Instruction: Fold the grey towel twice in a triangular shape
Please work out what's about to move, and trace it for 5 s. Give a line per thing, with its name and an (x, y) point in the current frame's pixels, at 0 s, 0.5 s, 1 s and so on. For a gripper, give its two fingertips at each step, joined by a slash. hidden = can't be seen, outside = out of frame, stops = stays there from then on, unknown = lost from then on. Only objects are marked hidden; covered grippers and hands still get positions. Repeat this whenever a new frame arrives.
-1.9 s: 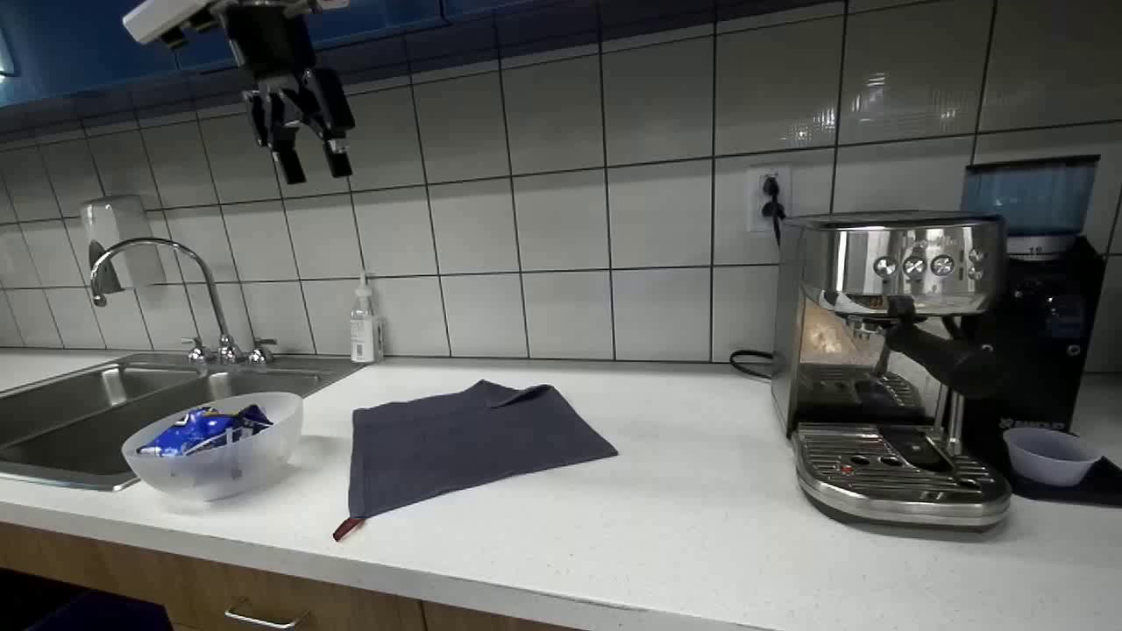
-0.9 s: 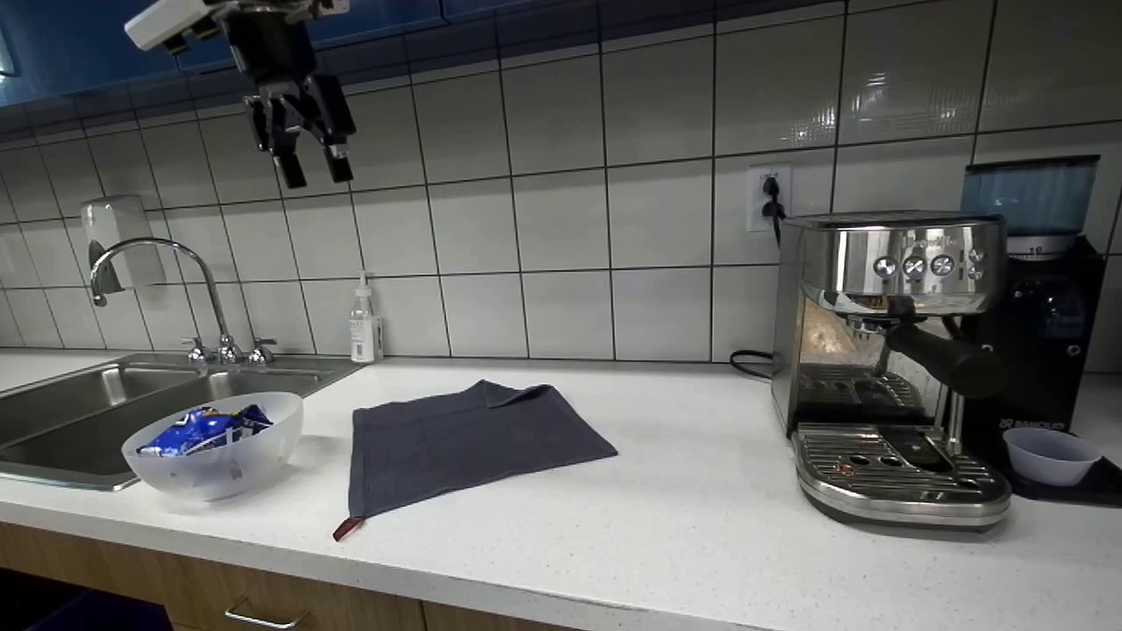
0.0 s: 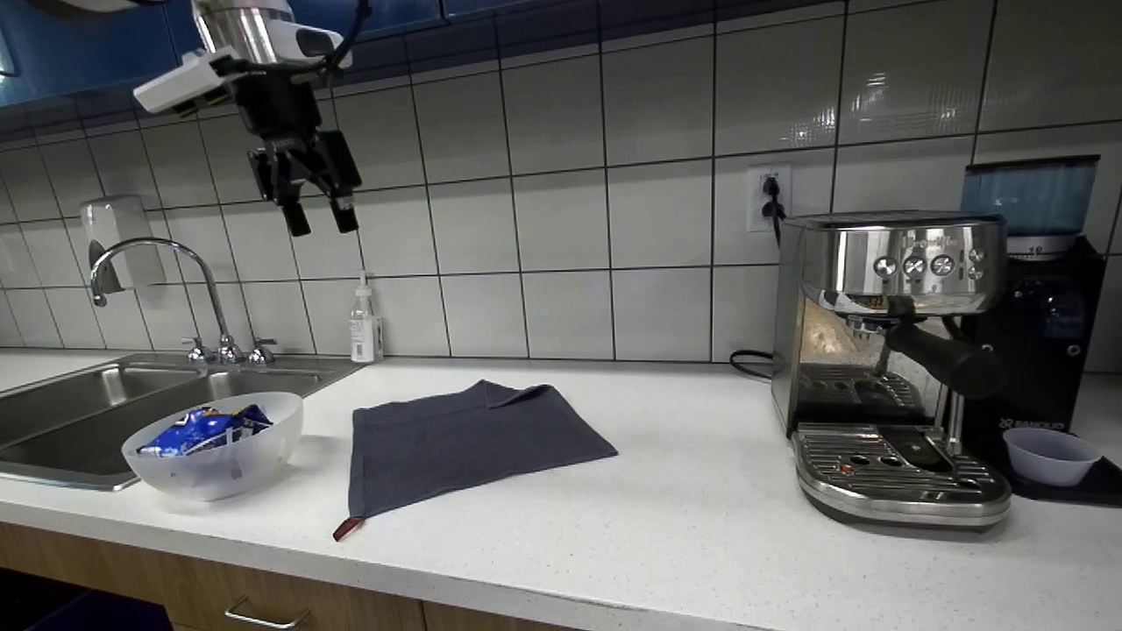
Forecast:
gripper: (353, 229)/(305, 234) (368, 263)/(321, 266) (389, 297)/(343, 297) (413, 326)/(370, 322) (435, 343)/(396, 337) (455, 353)/(418, 344) (473, 362)/(440, 352) (488, 371)/(460, 359) (497, 383)/(474, 369) (512, 394)/(493, 378) (523, 405)/(506, 388)

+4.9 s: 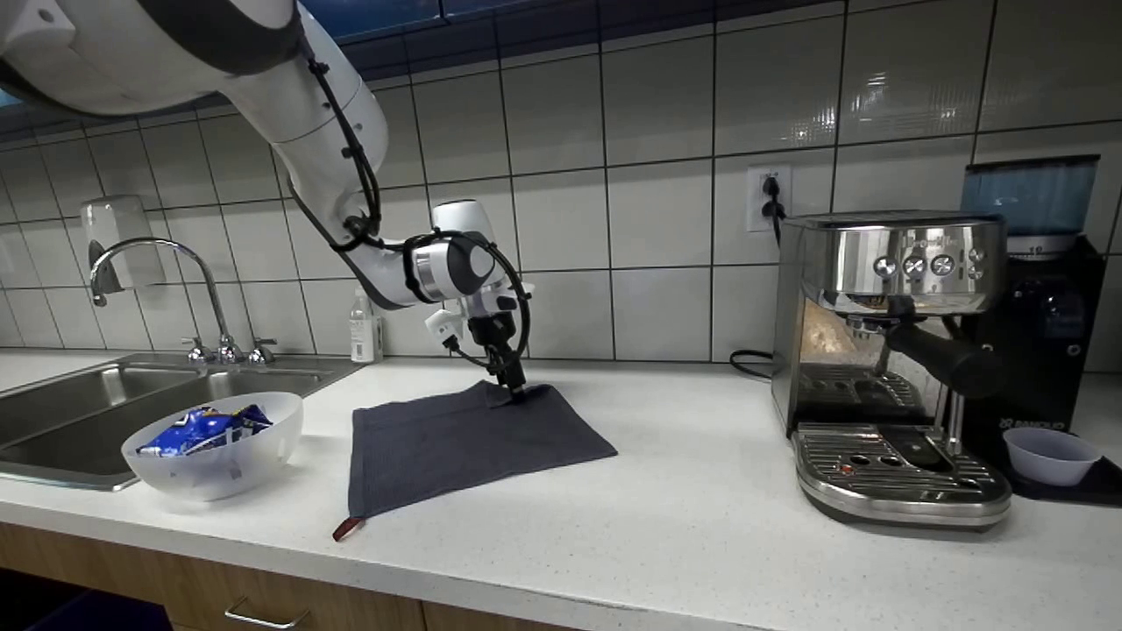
gripper: (521, 403)/(504, 387) (525, 404)/(509, 387) (525, 399)/(509, 381) (524, 395)/(508, 377) (524, 399)/(509, 381) (523, 397)/(513, 384) (522, 391)/(520, 389) (525, 386)/(524, 385) (527, 375)/(526, 373) (525, 369)/(525, 368) (516, 371)/(516, 370)

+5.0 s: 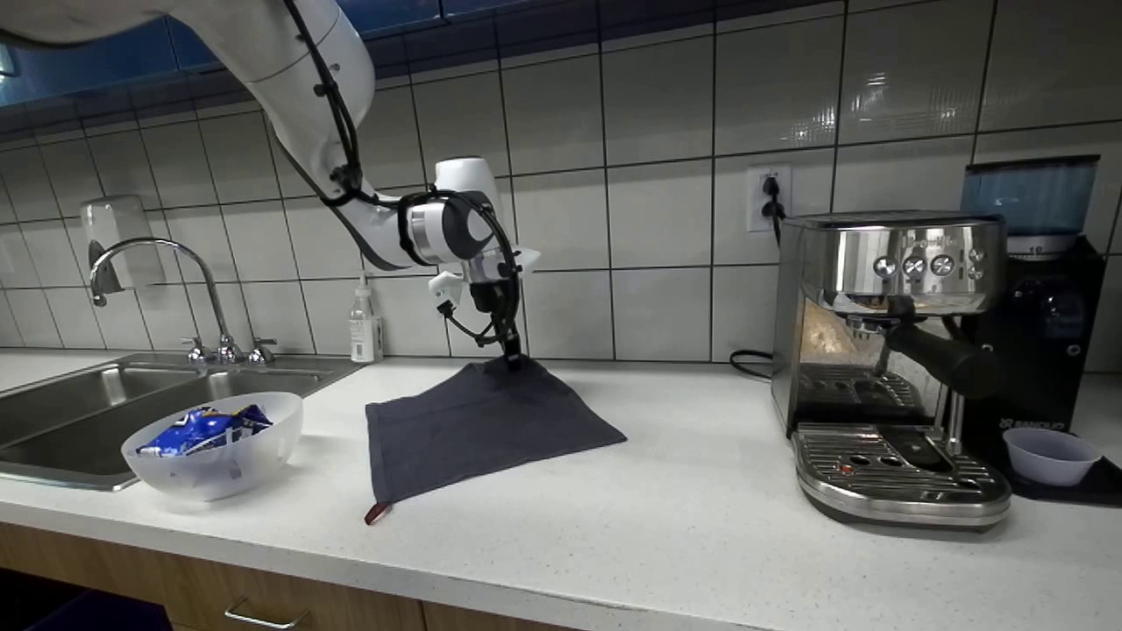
grey towel: (479, 428) (477, 428) (473, 431) (470, 435) (467, 439) (463, 442) (461, 444) stops
gripper: (516, 371)/(516, 370) (503, 380)/(503, 379) (487, 384)/(486, 383) (470, 395)/(469, 394) (454, 404)/(453, 403) (440, 415)/(440, 413) (437, 424)/(437, 423) (438, 429)/(437, 428) (439, 435)/(436, 420) (443, 435)/(436, 405) (461, 431)/(455, 401)

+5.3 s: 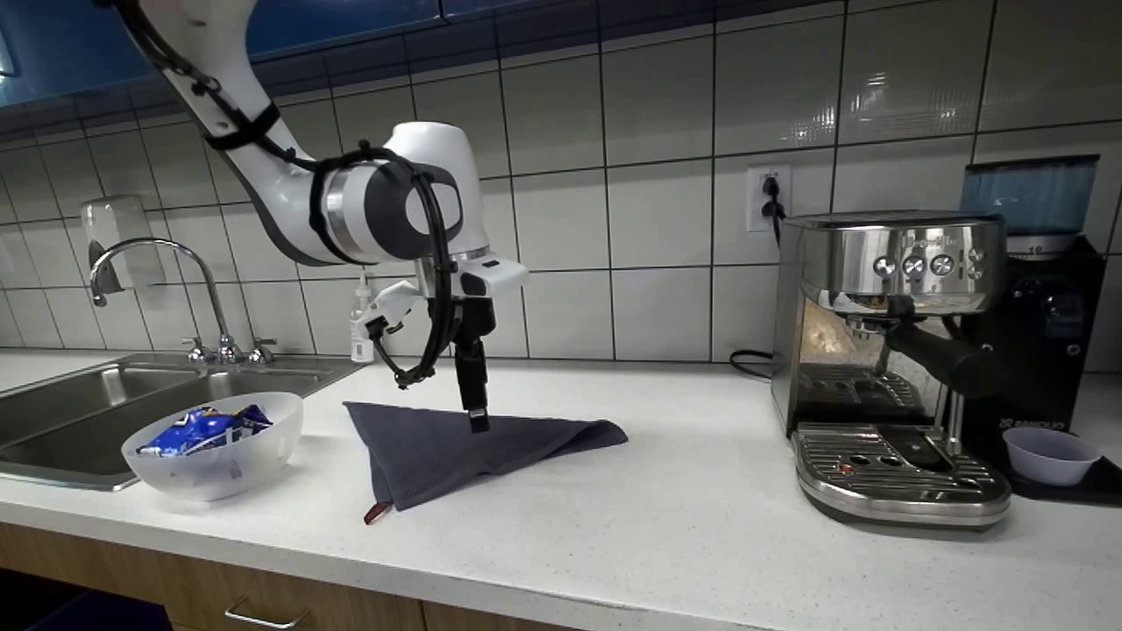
gripper: (481, 431)/(476, 400) (528, 438)/(522, 407) (562, 437)/(555, 407) (585, 437)/(579, 409) (591, 434)/(586, 408) (595, 436)/(591, 410) (596, 439)/(592, 414) (596, 436)/(594, 425) (592, 429)/(592, 428) (581, 415)/(581, 414) (557, 402)/(557, 401)

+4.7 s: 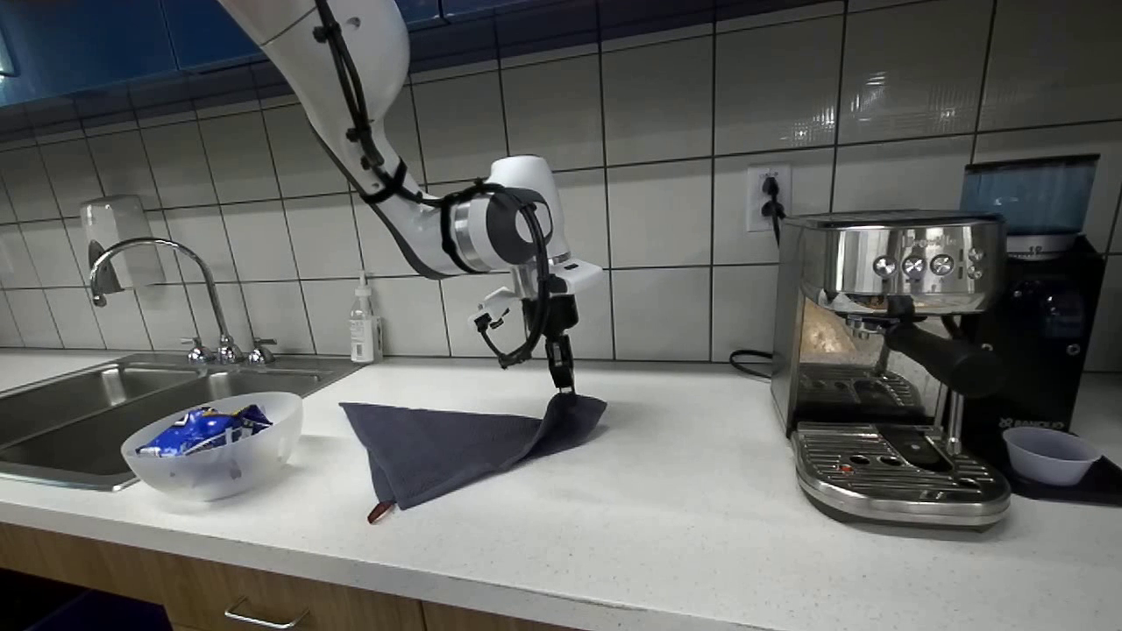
grey towel: (459, 443) (454, 442) (448, 440) (441, 439) (434, 438) (428, 440) (422, 438) (415, 437) (408, 436) (403, 434) (400, 433)
gripper: (572, 408)/(572, 407) (543, 397)/(543, 396) (515, 388)/(514, 387) (488, 380)/(488, 379) (460, 378)/(459, 378) (441, 380)/(441, 380) (422, 380)/(422, 380) (406, 379)/(406, 379) (391, 377)/(390, 376) (377, 374)/(377, 373) (370, 372)/(370, 372)

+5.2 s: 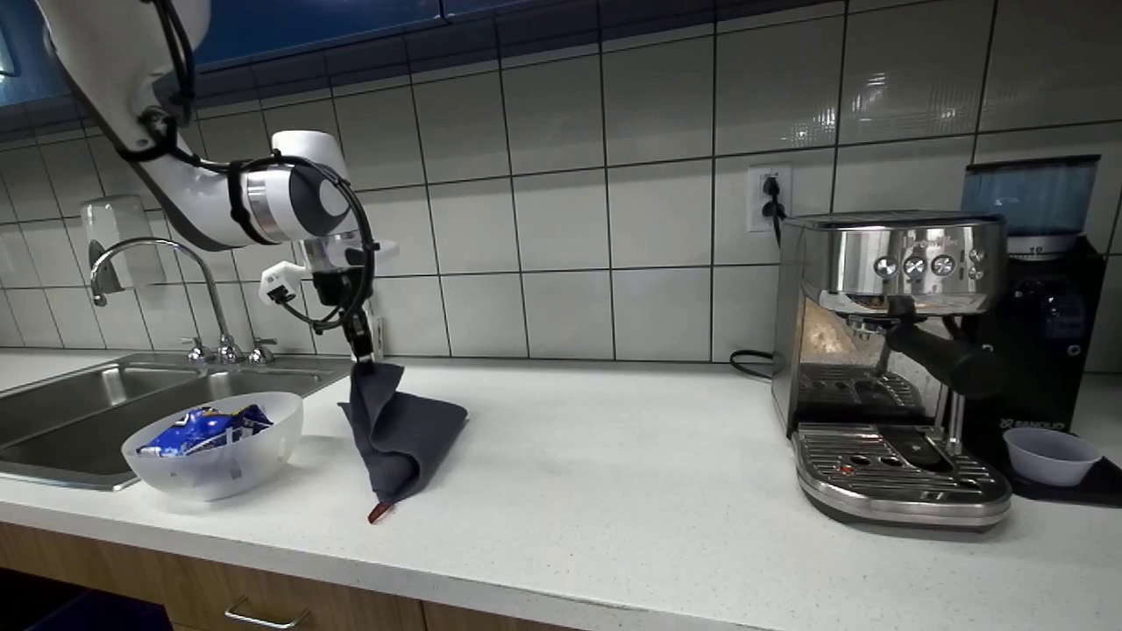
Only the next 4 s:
gripper: (369, 373)/(369, 373) (370, 377)/(367, 373) (374, 378)/(364, 364) (381, 376)/(370, 359) (397, 375)/(385, 357) (417, 370)/(404, 352) (434, 368)/(416, 349) (438, 365)/(416, 346) (422, 371)/(394, 351)

